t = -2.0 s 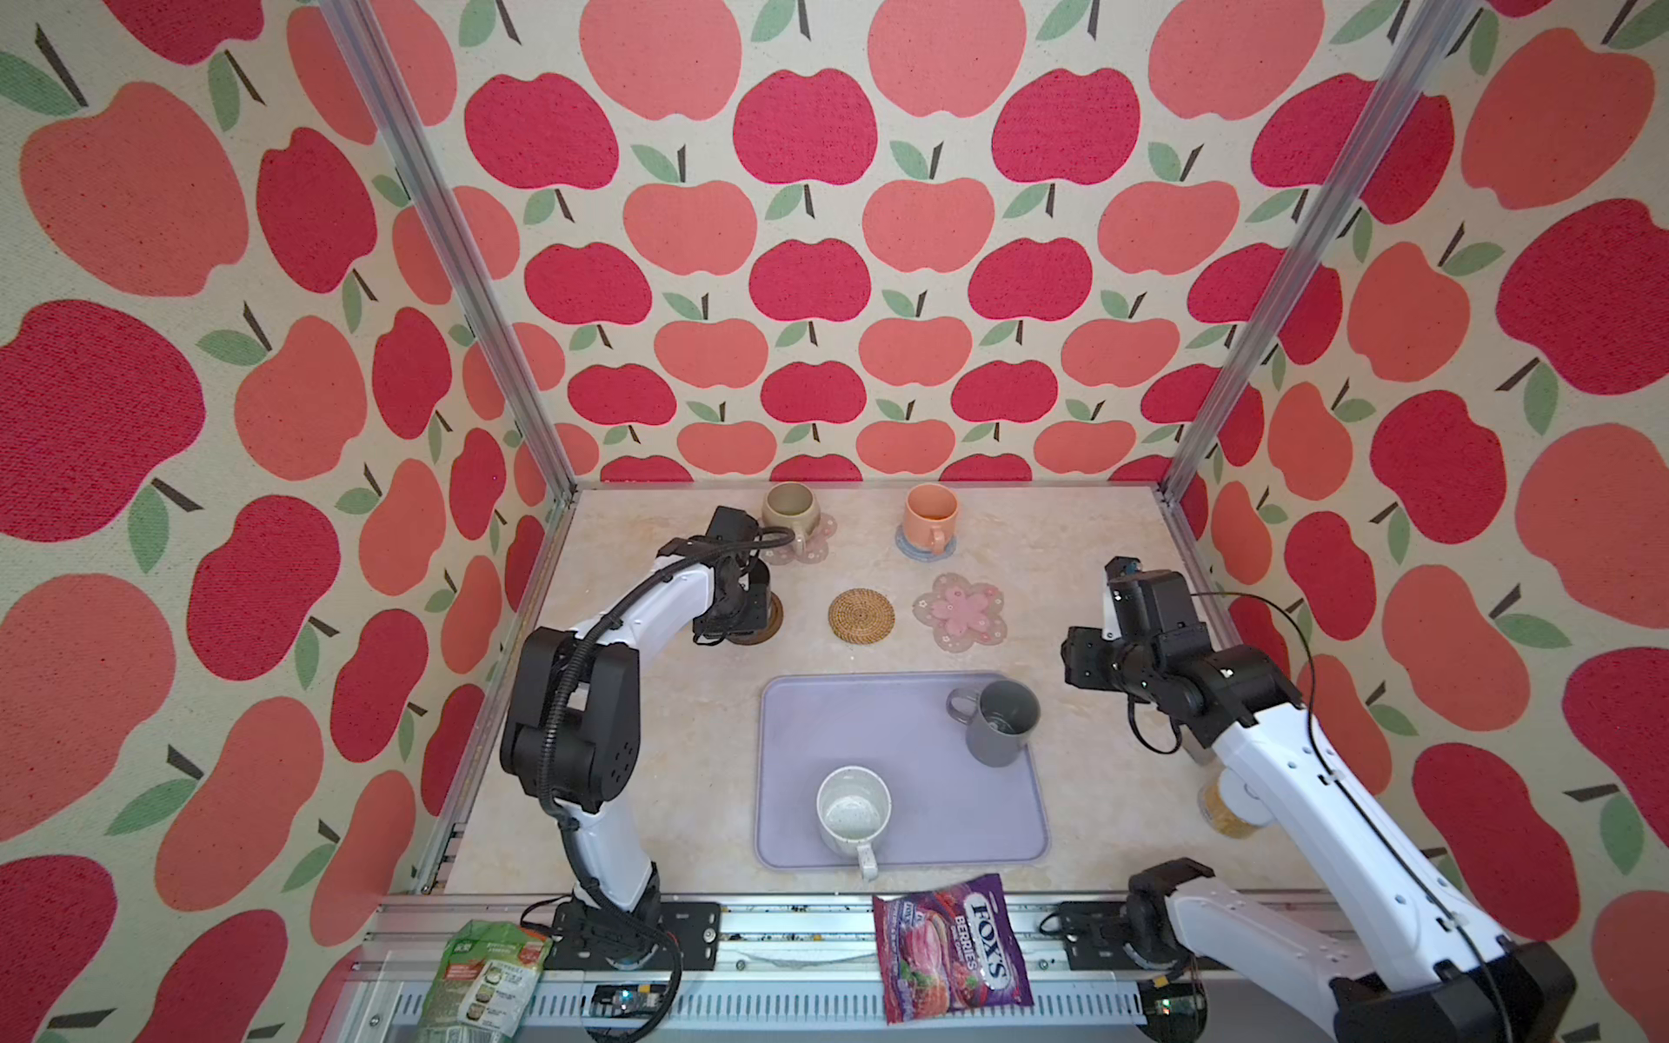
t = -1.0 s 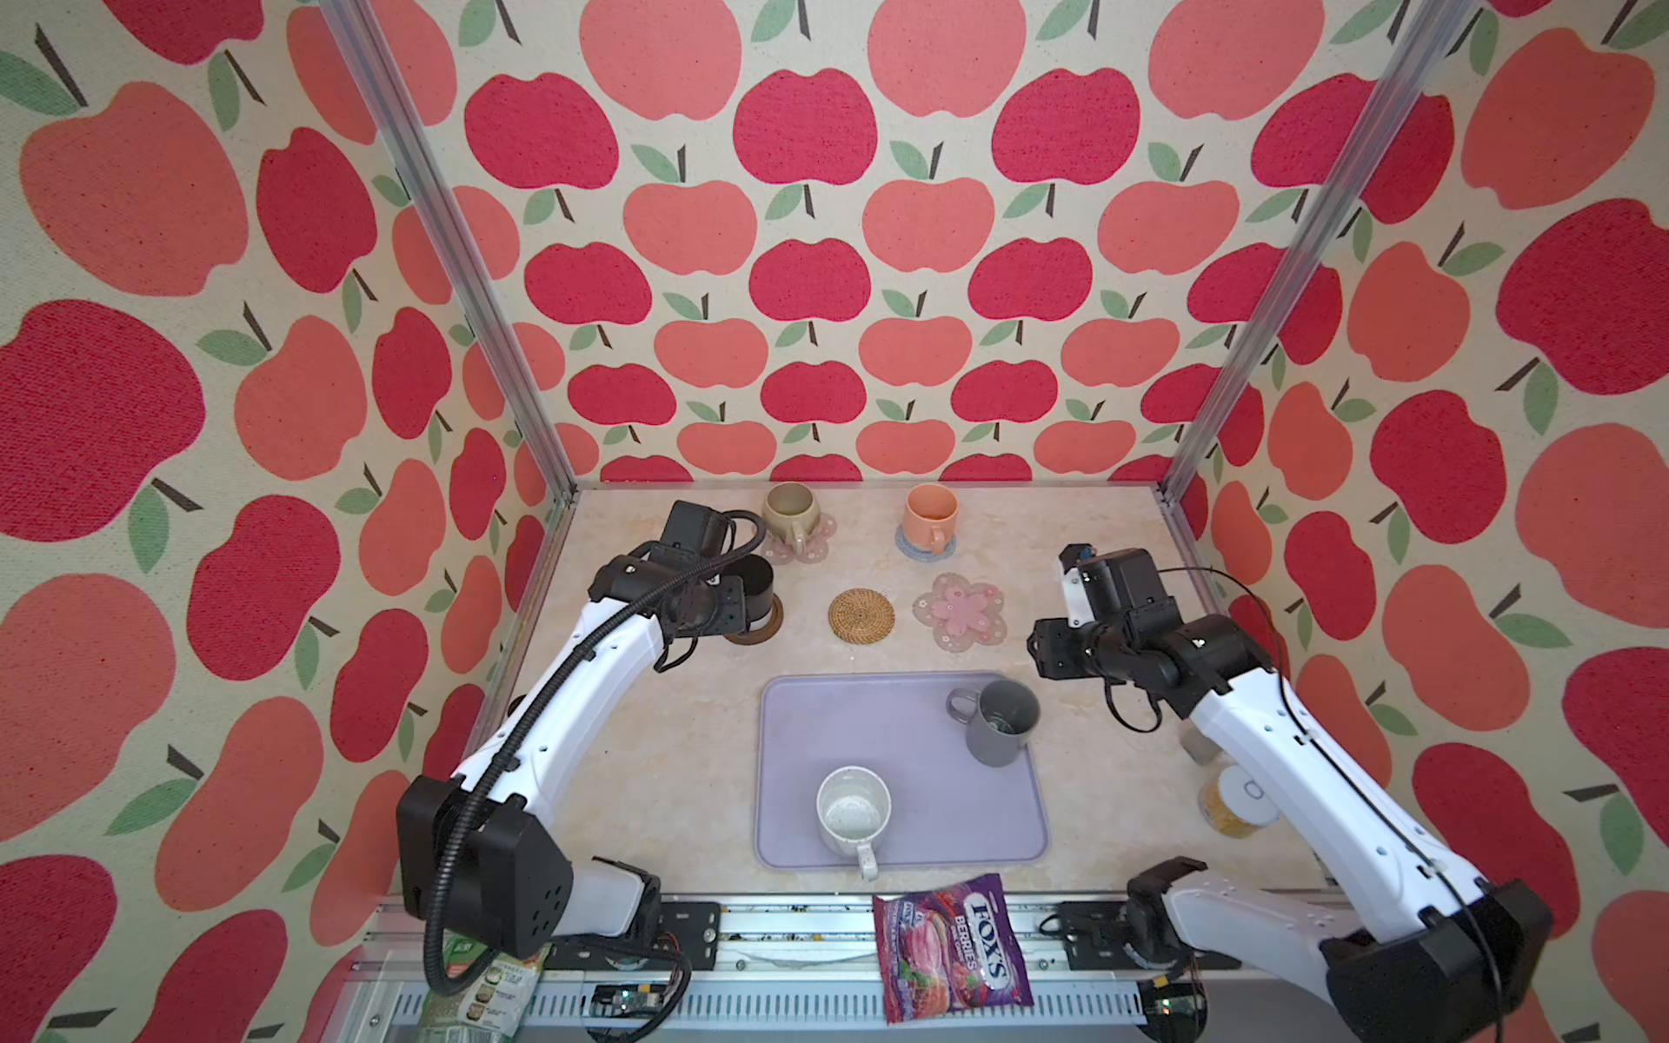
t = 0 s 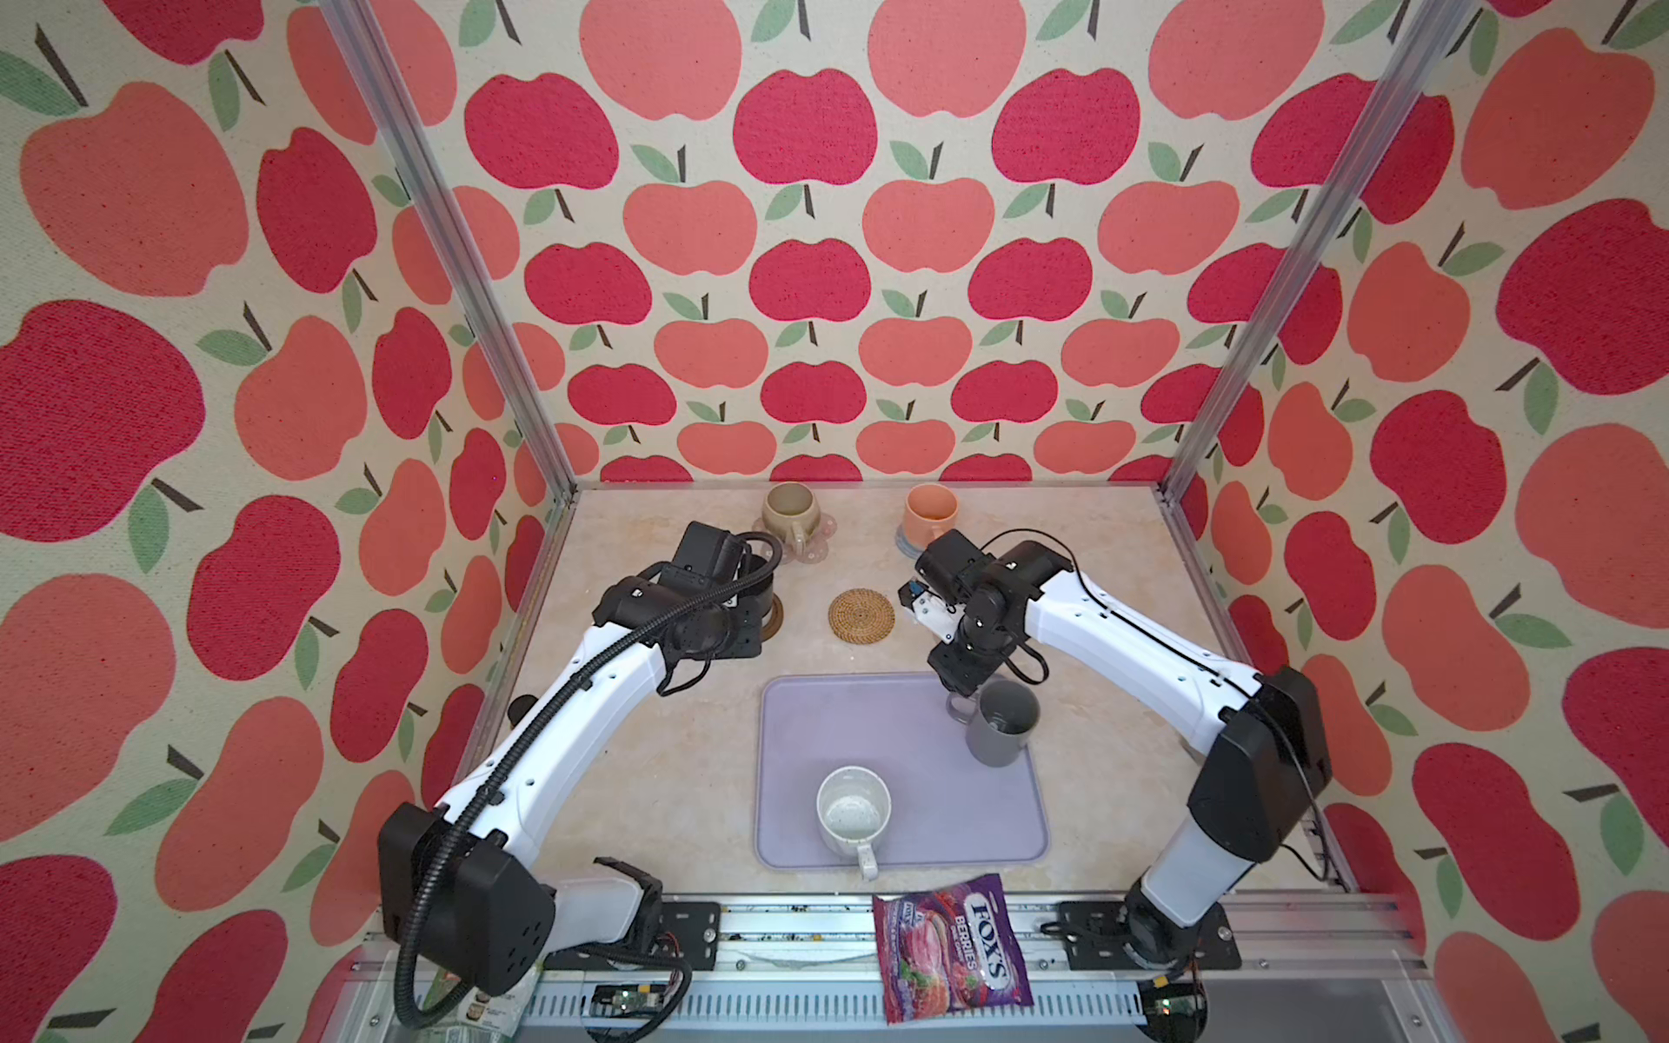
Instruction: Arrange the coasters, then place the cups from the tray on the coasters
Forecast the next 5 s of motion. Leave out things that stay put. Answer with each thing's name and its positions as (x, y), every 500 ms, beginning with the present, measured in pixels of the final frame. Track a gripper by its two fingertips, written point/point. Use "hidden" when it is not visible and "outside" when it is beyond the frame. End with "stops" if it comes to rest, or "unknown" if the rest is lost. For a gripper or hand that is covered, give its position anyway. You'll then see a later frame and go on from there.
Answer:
grey mug: (996, 720) (994, 724) (991, 728) (988, 733) (962, 720) (968, 720) (983, 721) (994, 739) (1002, 756) stops
left gripper: (733, 641)/(754, 649) (728, 646)/(748, 654) (722, 650)/(743, 658) (717, 654)/(738, 662) (709, 662)/(730, 670) (712, 662)/(733, 670) (722, 658)/(743, 666) (748, 651)/(769, 659) (768, 646)/(787, 653) (807, 650)/(825, 660) (853, 662)/(870, 674)
right gripper: (955, 694)/(941, 678) (954, 696)/(940, 681) (953, 699)/(938, 685) (952, 701)/(936, 688) (934, 686)/(921, 673) (947, 681)/(934, 670) (981, 676)/(968, 666) (1009, 695)/(998, 682) (1026, 715)/(1017, 702) (1046, 734)/(1040, 719) (1061, 761)/(1057, 746)

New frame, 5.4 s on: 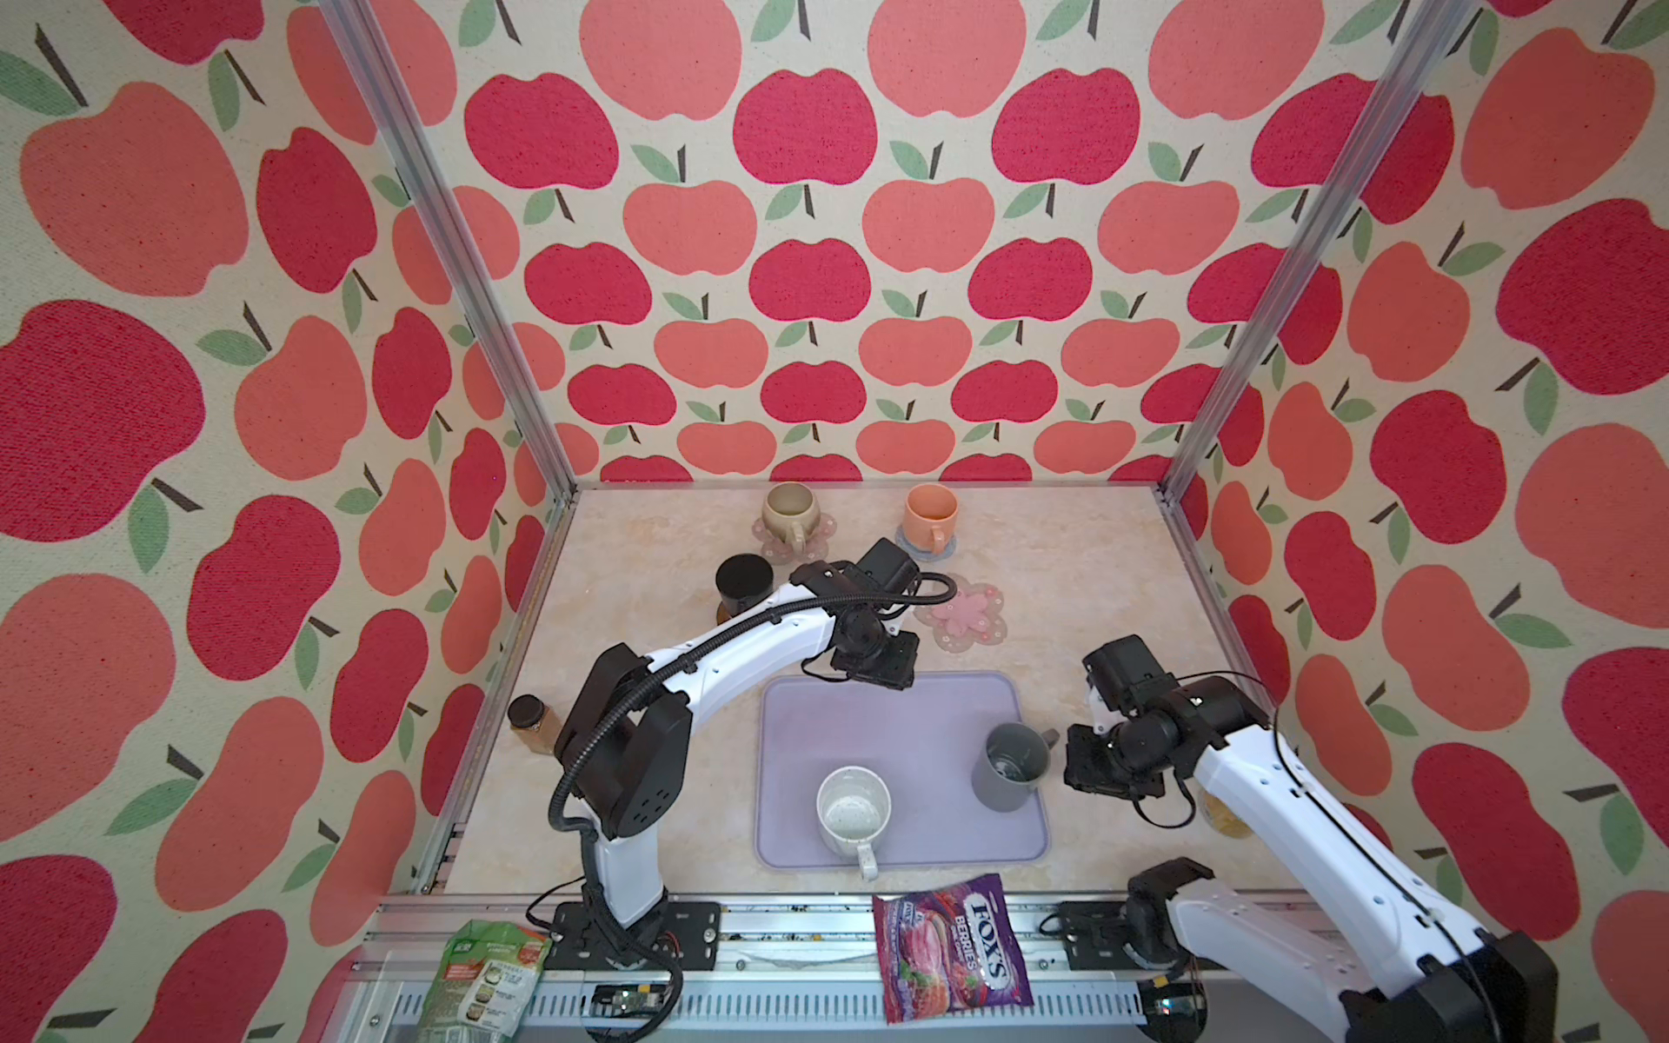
grey mug: (1012, 764) (978, 760) (944, 759) (923, 761) (923, 761) (923, 761) (923, 761) (926, 763) stops
left gripper: (889, 673)/(905, 686) (906, 684)/(922, 697) (897, 698)/(913, 711) (877, 717)/(892, 727) (879, 714)/(895, 724) (881, 711)/(897, 721) (874, 700)/(889, 711) (865, 690)/(880, 700) stops
right gripper: (1072, 785)/(1069, 769) (1022, 781)/(1019, 765) (978, 785)/(975, 770) (962, 782)/(960, 766) (989, 757)/(985, 739) (997, 724)/(991, 707) (970, 718)/(964, 703) (968, 742)/(960, 726) (982, 767)/(974, 751) (1003, 782)/(994, 763) (1013, 801)/(999, 778)

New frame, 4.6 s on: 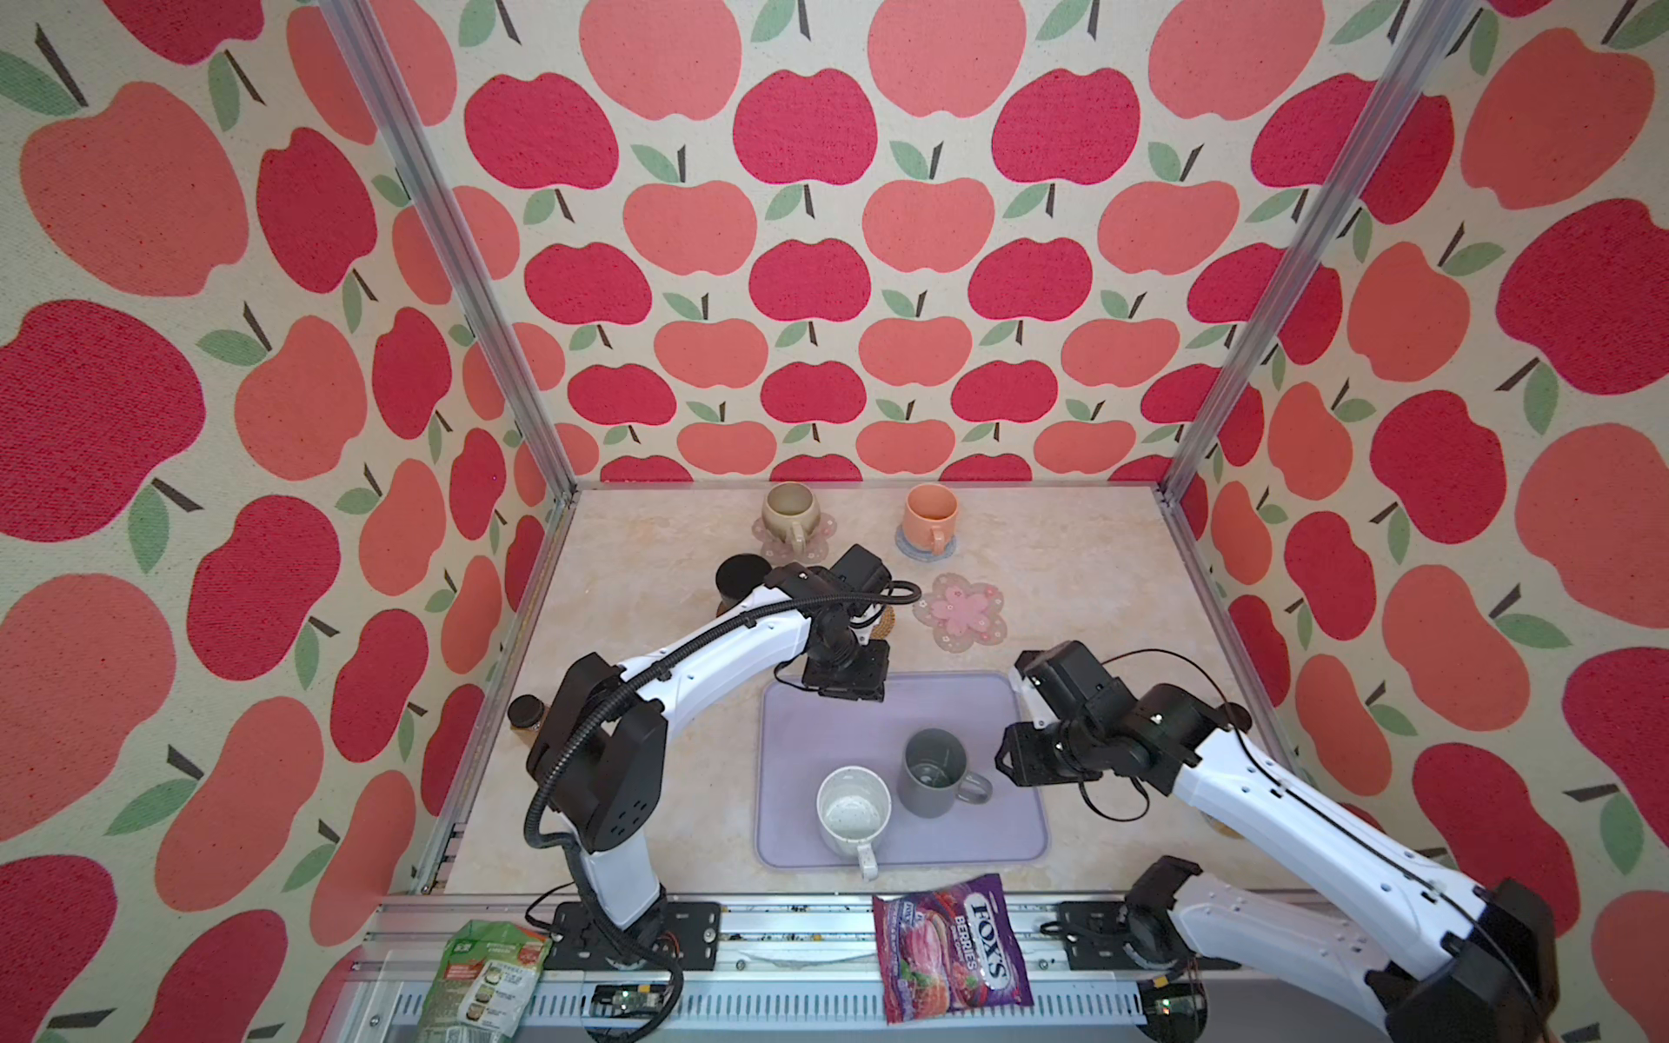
grey mug: (936, 772) (936, 772) (936, 772) (935, 772) (934, 772) (929, 765) (937, 751) (968, 736) (990, 716) (994, 687) (989, 648)
left gripper: (861, 686)/(876, 696) (853, 686)/(868, 696) (850, 683)/(866, 694) (849, 682)/(865, 692) (848, 681)/(863, 691) (843, 683)/(859, 693) (840, 681)/(856, 691) (838, 681)/(853, 691) (831, 683)/(846, 693) (823, 679)/(839, 689) (810, 666)/(827, 676)
right gripper: (1009, 782)/(999, 761) (1014, 806)/(999, 782) (978, 803)/(968, 777) (971, 803)/(966, 779) (964, 803)/(965, 782) (958, 794)/(965, 780) (963, 786)/(971, 773) (988, 774)/(998, 763) (1004, 755)/(1014, 747) (1005, 724)/(1015, 716) (997, 685)/(1007, 677)

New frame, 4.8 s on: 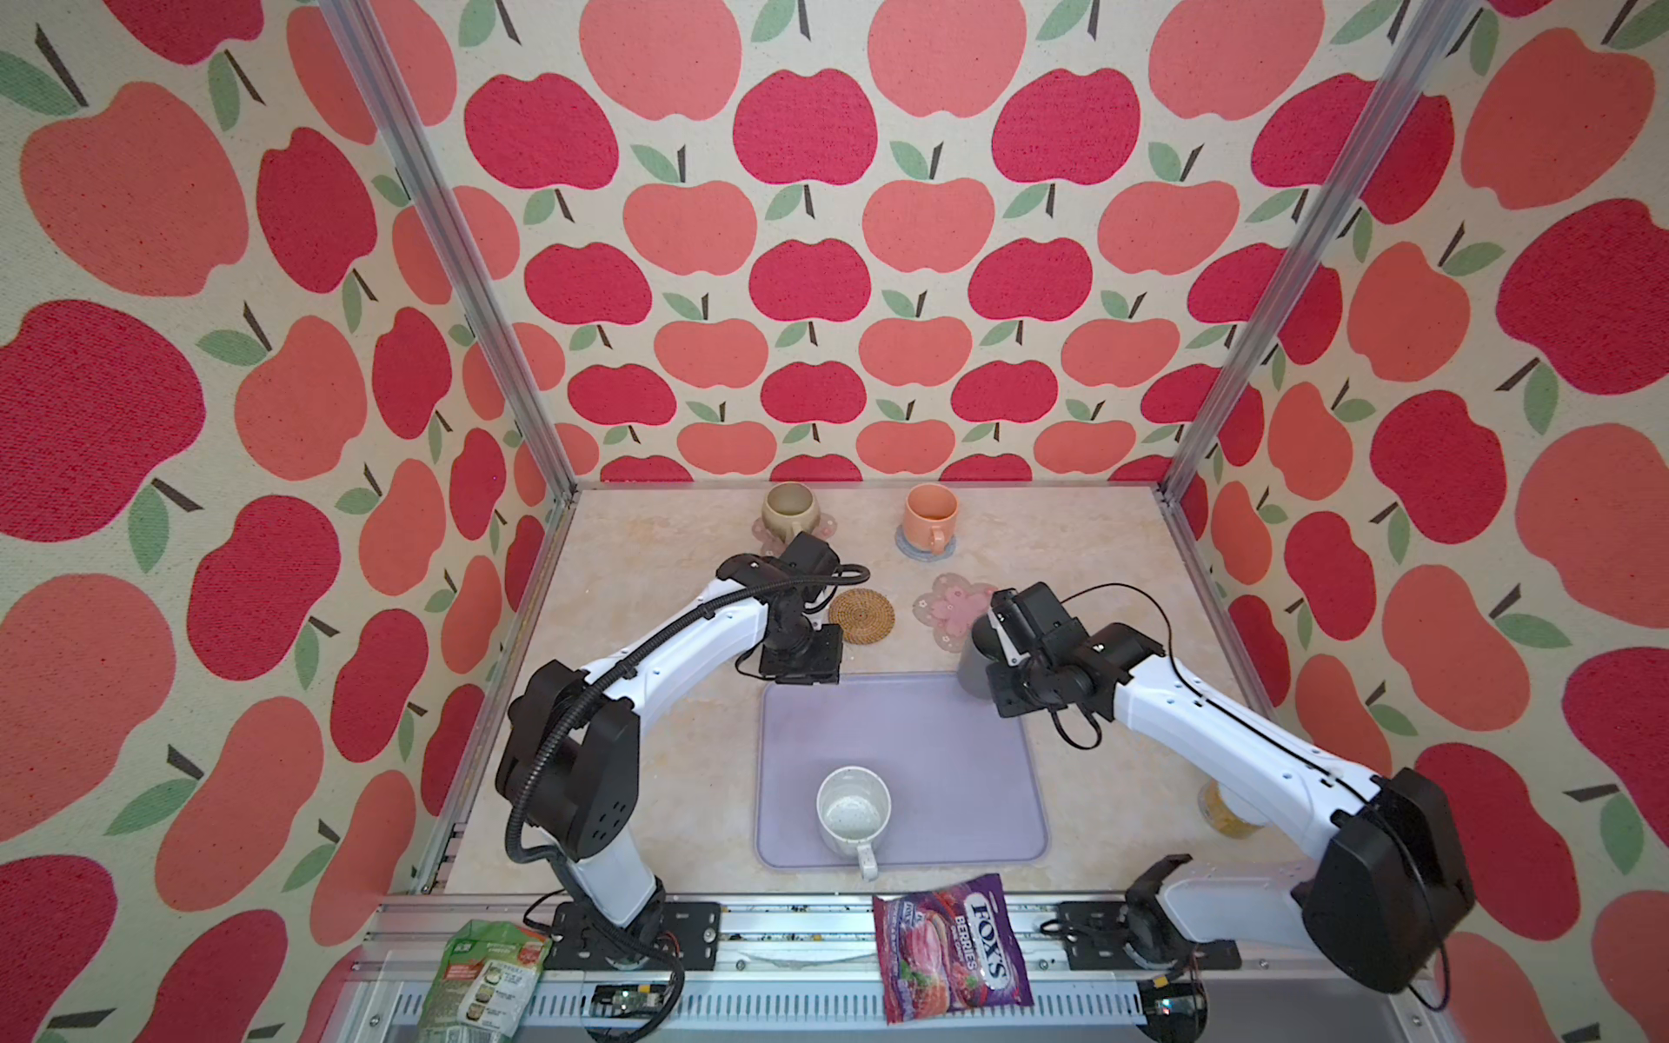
grey mug: (991, 660) (986, 631) (992, 613) (991, 598) (976, 591) stops
left gripper: (814, 670)/(829, 681) (806, 660)/(824, 670) (804, 633)/(823, 643) (800, 611)/(818, 621) (789, 605)/(808, 615) stops
right gripper: (999, 696)/(1009, 688) (994, 668)/(1004, 660) (997, 649)/(1007, 642) (993, 633)/(1004, 626) (976, 625)/(987, 620) stops

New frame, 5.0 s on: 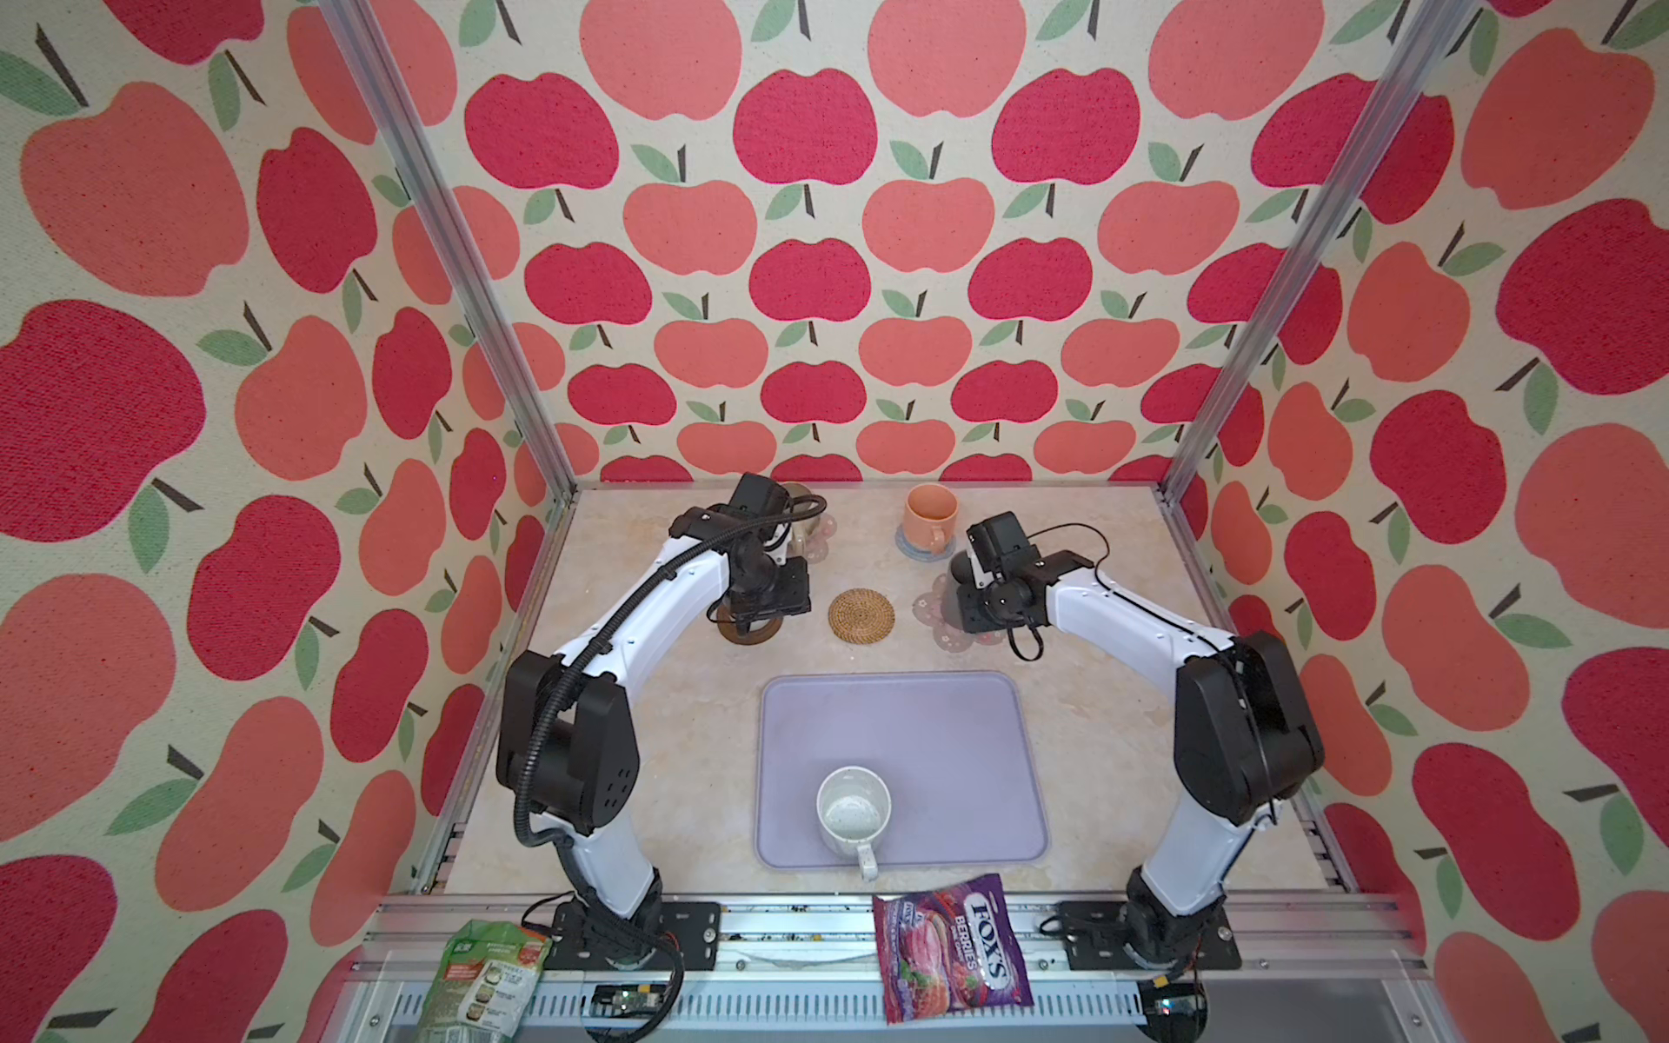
left gripper: (782, 605)/(801, 615) (780, 605)/(798, 615) (788, 631)/(806, 641) (793, 673)/(811, 683) (779, 728)/(797, 737) (774, 776)/(792, 783) (791, 803)/(809, 805) (805, 821)/(823, 821) (813, 811)/(831, 811) (818, 780)/(836, 780) (822, 738)/(840, 741)
right gripper: (968, 626)/(983, 615) (983, 621)/(991, 602) (1022, 650)/(1027, 630) (1048, 683)/(1048, 662) (1008, 727)/(1002, 706) (970, 766)/(960, 746) (941, 794)/(932, 775) (915, 819)/(908, 801) (912, 823)/(904, 805) (915, 807)/(907, 789) (915, 791)/(906, 773)

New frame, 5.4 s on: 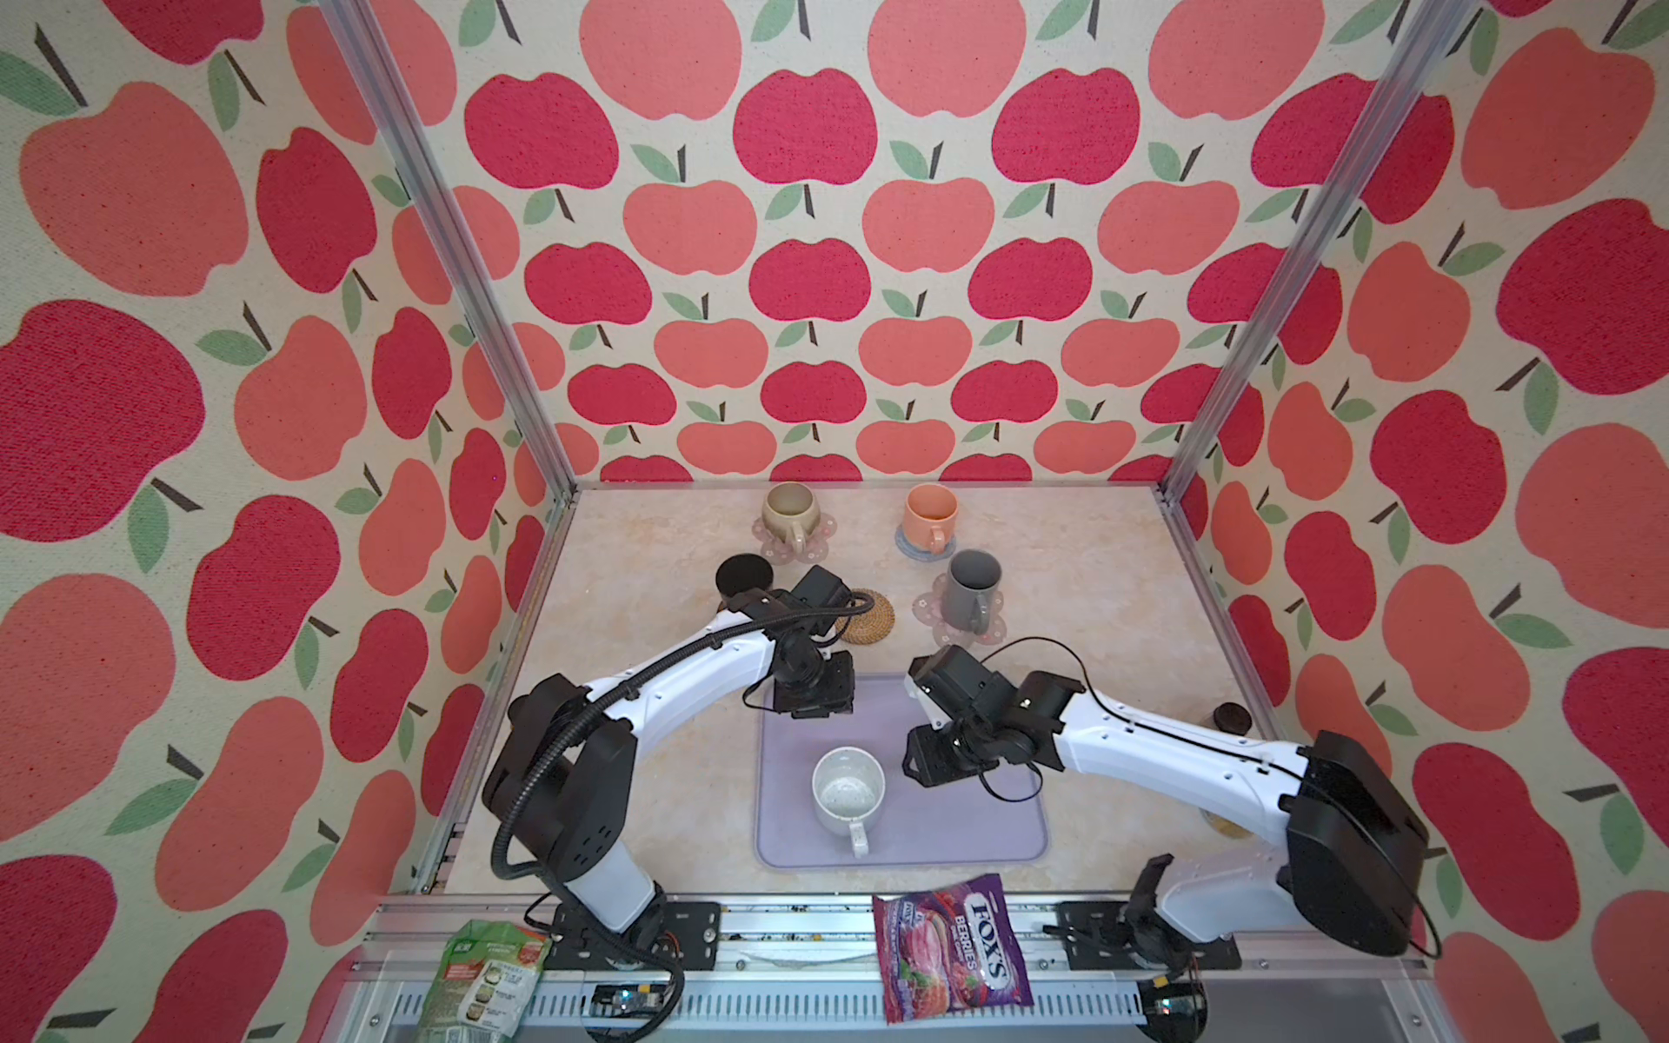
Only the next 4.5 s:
white mug: (848, 793) (848, 793) (850, 791) (864, 777) (881, 750) (890, 738) stops
left gripper: (827, 704)/(845, 709) (795, 760)/(814, 762) (794, 832)/(815, 829) (810, 806)/(831, 801) (825, 761)/(845, 759) (824, 741)/(844, 743) (810, 743)/(829, 748) (824, 774)/(841, 762) (844, 790)/(861, 773) (859, 793)/(877, 779)
right gripper: (915, 782)/(905, 764) (911, 785)/(902, 767) (905, 784)/(897, 766) (911, 789)/(902, 770) (915, 793)/(906, 774) (939, 787)/(929, 767) (978, 778)/(965, 755) (1022, 760)/(1008, 735) (1037, 762)/(1022, 736) (1039, 764)/(1023, 738)

